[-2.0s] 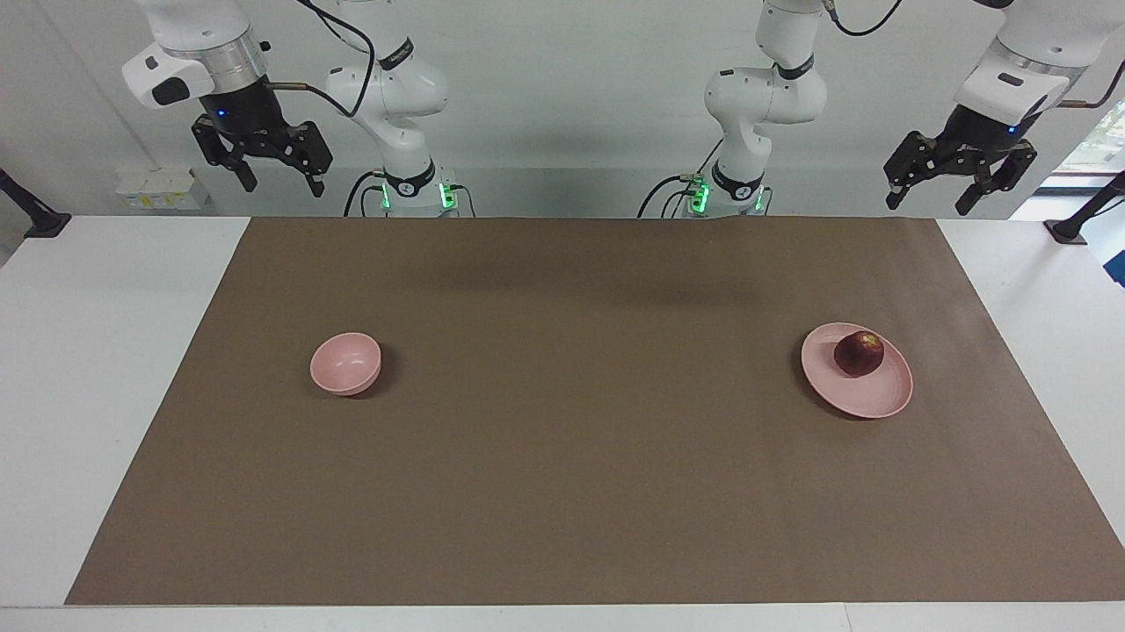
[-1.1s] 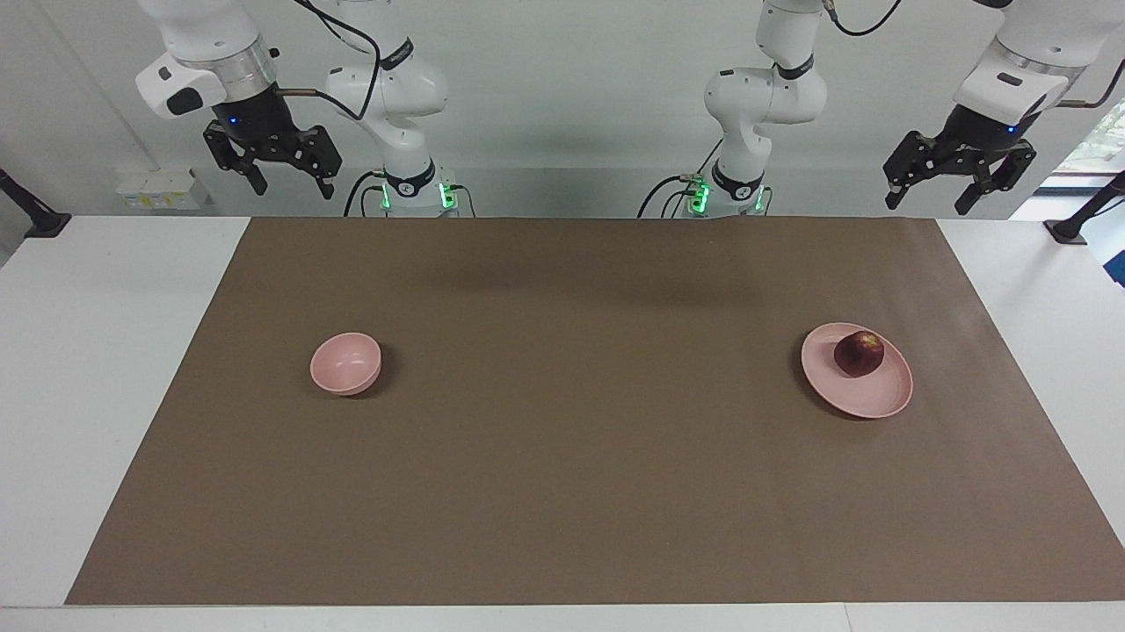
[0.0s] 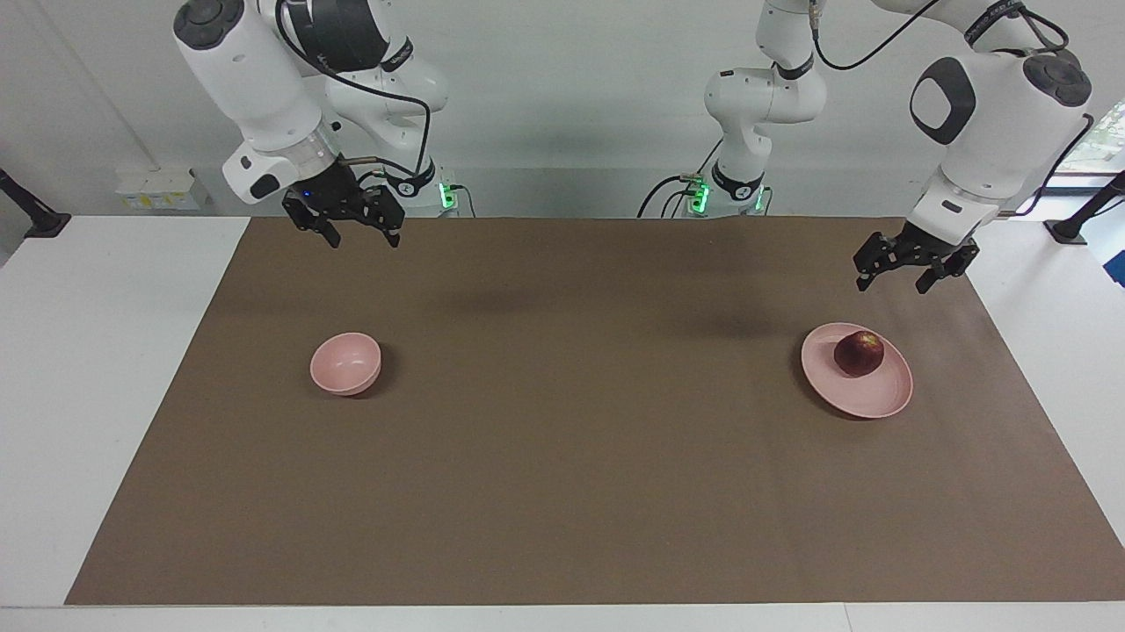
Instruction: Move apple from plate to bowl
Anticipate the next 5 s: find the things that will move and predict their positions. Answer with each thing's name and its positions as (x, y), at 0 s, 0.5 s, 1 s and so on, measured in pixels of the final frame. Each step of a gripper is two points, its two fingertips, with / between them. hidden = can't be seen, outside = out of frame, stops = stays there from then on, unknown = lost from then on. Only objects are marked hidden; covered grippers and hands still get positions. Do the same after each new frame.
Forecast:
dark red apple: (858, 353) (858, 353) (859, 353) (861, 345) (840, 328) (769, 323) (689, 308) (660, 297) (639, 289) stops
robot's left gripper: (863, 288)/(918, 290) (849, 333)/(898, 332) (841, 351)/(885, 351) (853, 352)/(886, 353) (829, 323)/(862, 328) (759, 314)/(786, 325) (679, 295)/(703, 310) (648, 284)/(671, 300) (631, 277)/(653, 293) (619, 273)/(642, 290) (618, 273)/(642, 290)
robot's right gripper: (340, 244)/(395, 243) (409, 288)/(458, 287) (458, 307)/(503, 309) (477, 308)/(519, 313) (502, 299)/(532, 307) (548, 277)/(570, 293) (606, 255)/(631, 279) (611, 262)/(626, 294) (612, 269)/(624, 304) (621, 273)/(632, 303) (622, 274)/(631, 303)

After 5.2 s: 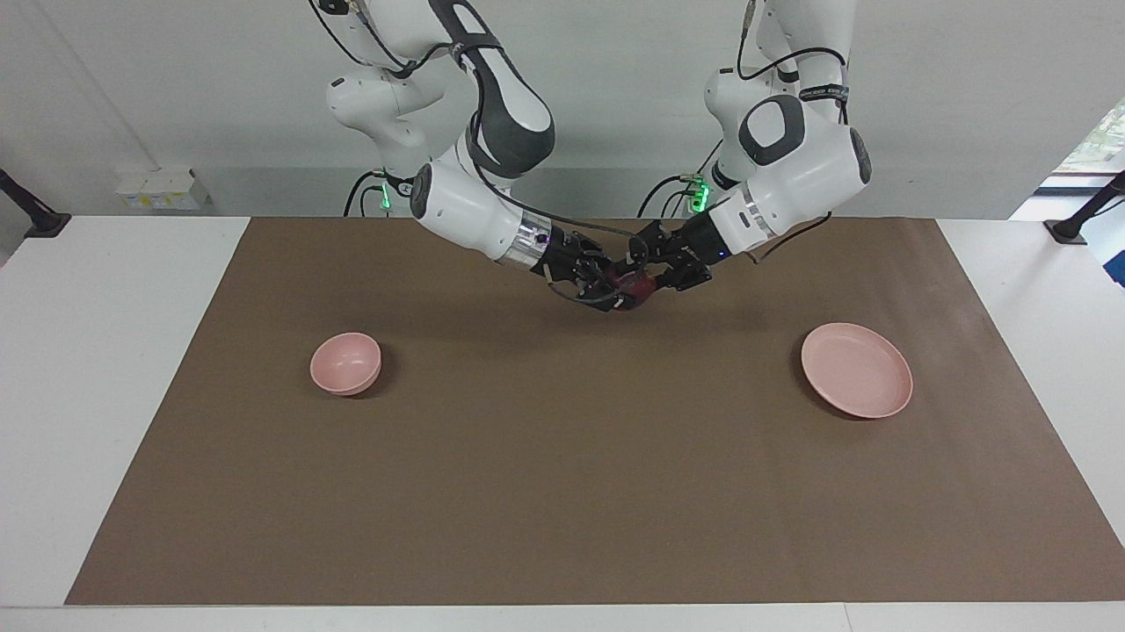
dark red apple: (631, 284) (611, 295) (566, 301) (449, 325) (375, 342) (345, 355) (343, 366) stops
robot's left gripper: (618, 272)/(642, 290) (617, 265)/(650, 290) (631, 276)/(669, 299) (682, 291)/(728, 308) (739, 307)/(790, 320) (829, 283)/(892, 291) (882, 227)/(948, 232) (876, 221)/(940, 225) (875, 217)/(939, 222) (877, 211)/(940, 216) (881, 205)/(944, 209)
robot's right gripper: (622, 275)/(631, 303) (603, 290)/(612, 317) (553, 298)/(572, 319) (431, 323)/(461, 335) (330, 342)/(366, 347) (329, 353)/(365, 359) (330, 363)/(364, 369) (327, 362)/(365, 369) (318, 357)/(364, 364) (276, 311)/(331, 317) (293, 240)/(350, 246)

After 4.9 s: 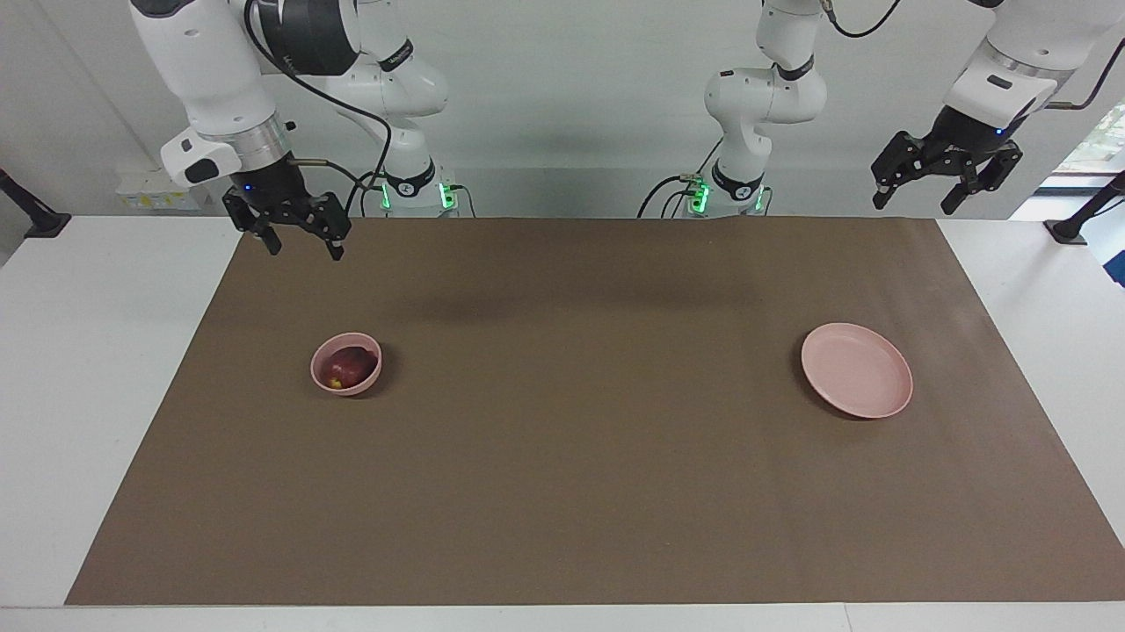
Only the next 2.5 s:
robot's right gripper: (279, 252)/(337, 257) (292, 208)/(352, 211) (259, 181)/(321, 183) stops

